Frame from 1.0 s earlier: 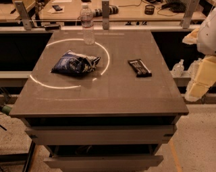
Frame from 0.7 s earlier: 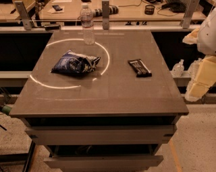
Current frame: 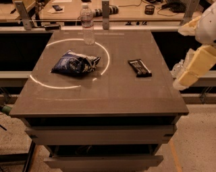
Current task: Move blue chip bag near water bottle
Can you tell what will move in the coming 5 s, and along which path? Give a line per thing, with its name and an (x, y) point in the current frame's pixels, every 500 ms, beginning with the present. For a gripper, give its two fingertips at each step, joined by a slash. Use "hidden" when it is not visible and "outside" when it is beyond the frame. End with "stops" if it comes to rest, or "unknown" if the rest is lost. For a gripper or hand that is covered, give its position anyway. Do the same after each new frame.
blue chip bag: (76, 64) (76, 64) (76, 64) (76, 64) (76, 64) (76, 64) (76, 64) (76, 64) (76, 64) (74, 61) (82, 57)
robot gripper: (177, 87)/(180, 31) (149, 72)/(159, 24) (122, 66)/(135, 28) (118, 68)/(134, 31) (109, 72)/(132, 40) (97, 68)/(119, 41) (88, 69)/(108, 44) (81, 71)/(98, 47) (78, 73)/(90, 51) (78, 72)/(85, 60) (86, 69)/(91, 61)

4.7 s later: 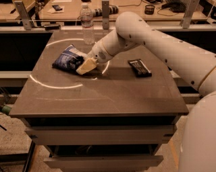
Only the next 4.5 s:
blue chip bag: (73, 60) (87, 56) (100, 51) (109, 46) (124, 40) (126, 33) (121, 30) (117, 31) (115, 33) (113, 34)
robot gripper: (78, 72)/(83, 63) (90, 67)/(94, 59) (102, 62)/(106, 55) (109, 58)/(114, 52) (122, 51)/(126, 45) (123, 43)/(128, 37) (120, 40)/(124, 33) (117, 39)/(121, 33) (115, 40)/(119, 34) (114, 41)/(118, 34)

